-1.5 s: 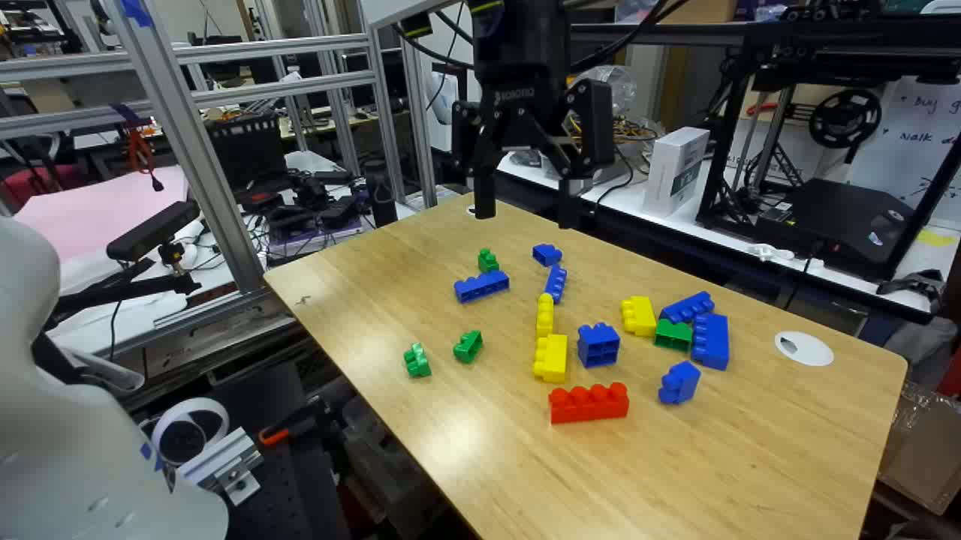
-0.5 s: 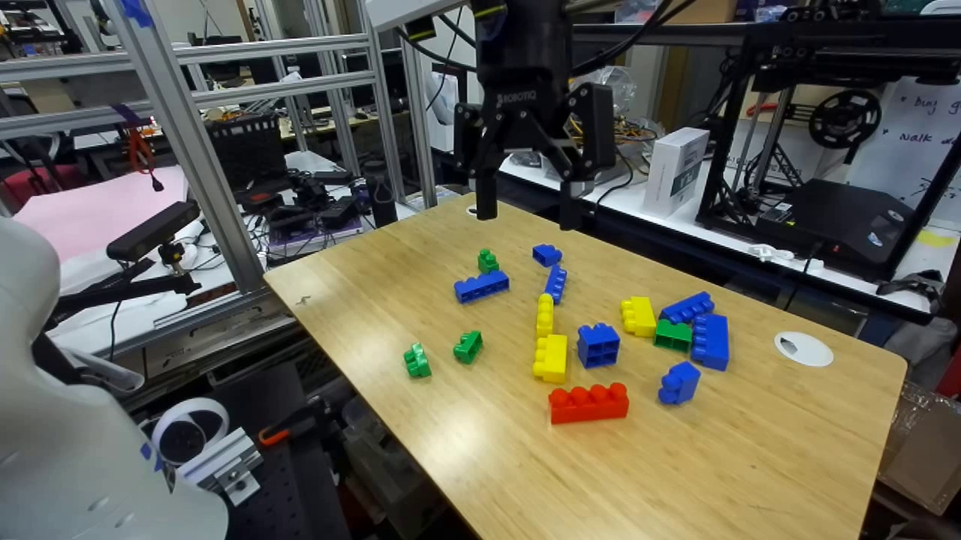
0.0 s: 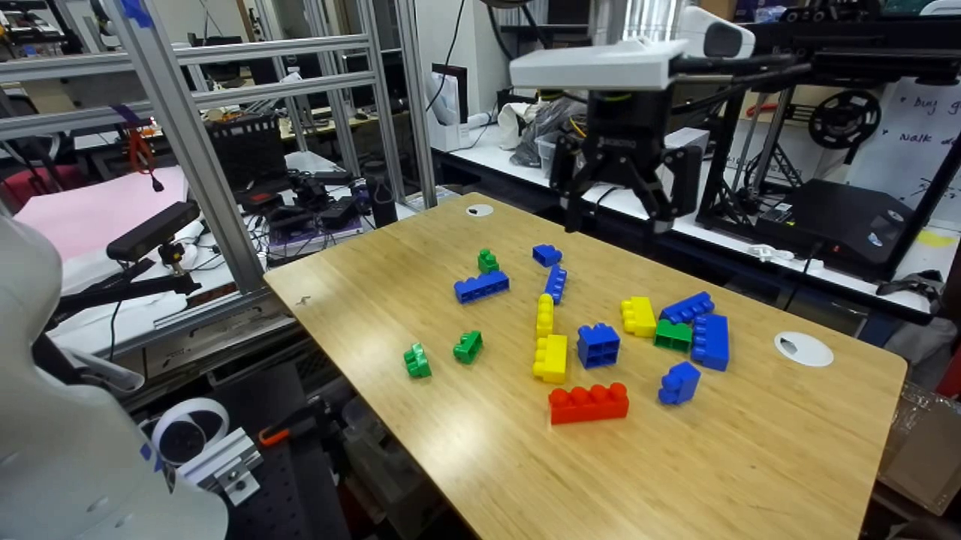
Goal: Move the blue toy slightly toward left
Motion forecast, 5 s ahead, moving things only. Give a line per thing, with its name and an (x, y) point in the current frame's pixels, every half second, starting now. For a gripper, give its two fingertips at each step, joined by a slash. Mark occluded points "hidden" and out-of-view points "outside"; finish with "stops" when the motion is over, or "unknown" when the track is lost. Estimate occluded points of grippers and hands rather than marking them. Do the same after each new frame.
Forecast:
gripper: (648, 252)/(575, 233) (702, 301)/(647, 268) (707, 338)/(657, 302) (701, 341)/(652, 306) (700, 369)/(656, 333) (703, 384)/(661, 347) (712, 391)/(671, 355) (720, 390)/(677, 355) (698, 398)/(658, 362) (691, 401)/(653, 366) (692, 401)/(666, 377)

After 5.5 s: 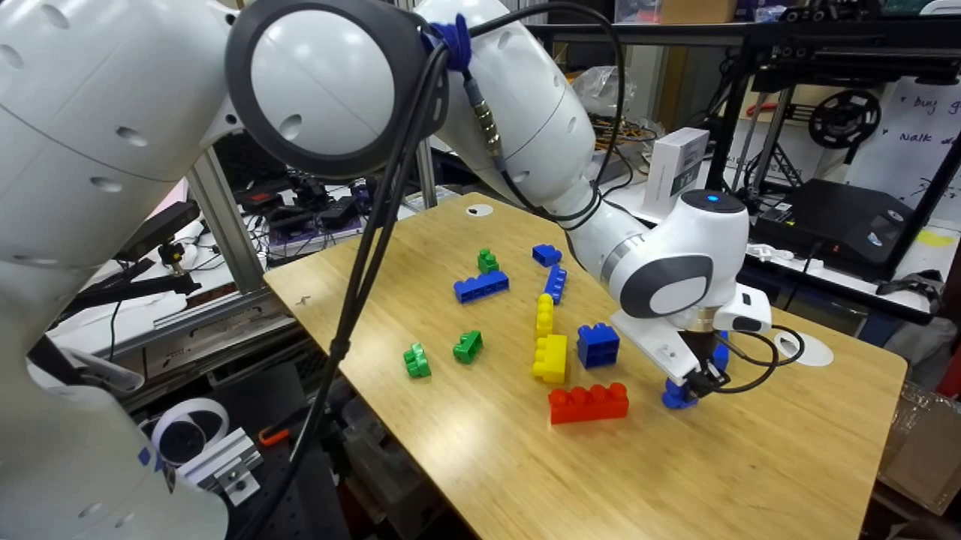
small blue toy block: (682, 388) (686, 350) (610, 305) (593, 326) (588, 338) (589, 344) (590, 354) (586, 367) (571, 370) (575, 376) (582, 382)
gripper: (689, 398)/(674, 384) (701, 358)/(684, 345) (621, 313)/(605, 301) (583, 336)/(569, 323) (613, 355)/(601, 342) (600, 358)/(589, 344) (596, 366)/(585, 352) (592, 381)/(581, 367) (576, 381)/(565, 367) (575, 391)/(564, 377) (593, 401)/(579, 388)

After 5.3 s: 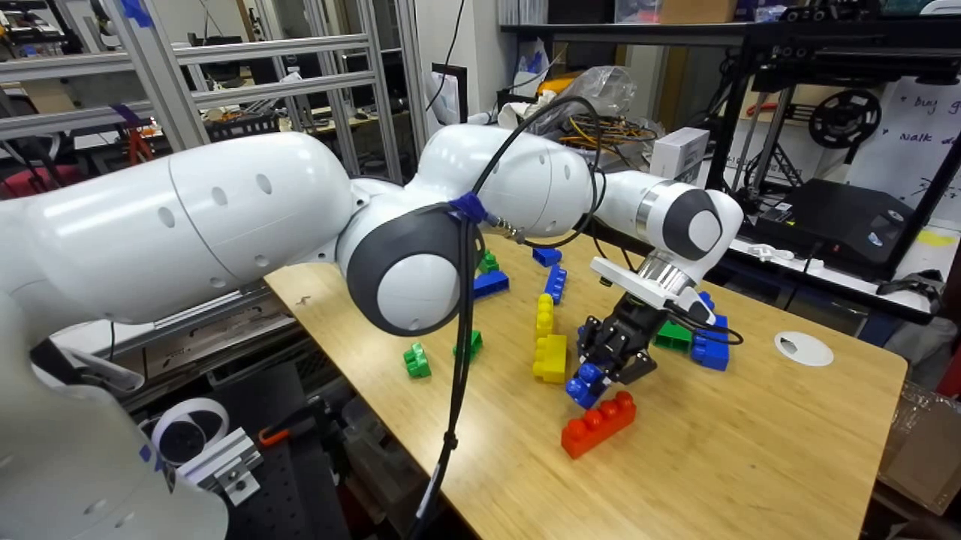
small blue toy block: (586, 386) (581, 382) (575, 380) (567, 385) (560, 392) stops
gripper: (592, 395)/(579, 383) (586, 379)/(572, 366) (580, 391)/(567, 377) (572, 395)/(559, 381) (565, 402)/(552, 389) (561, 408)/(548, 394) (566, 414)/(544, 391) (589, 407)/(552, 375) (651, 347)/(606, 325) (722, 271)/(669, 256) (726, 255)/(672, 244)

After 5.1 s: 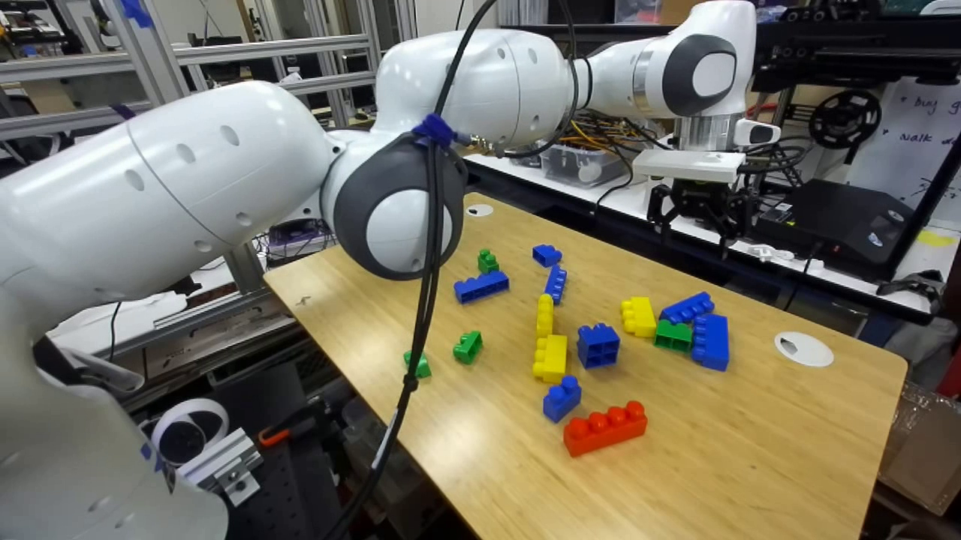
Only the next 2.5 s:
gripper: (721, 258)/(667, 248) (713, 285)/(658, 273) (725, 311)/(663, 297) (725, 310)/(663, 296) (734, 286)/(674, 278) (730, 267)/(672, 263)

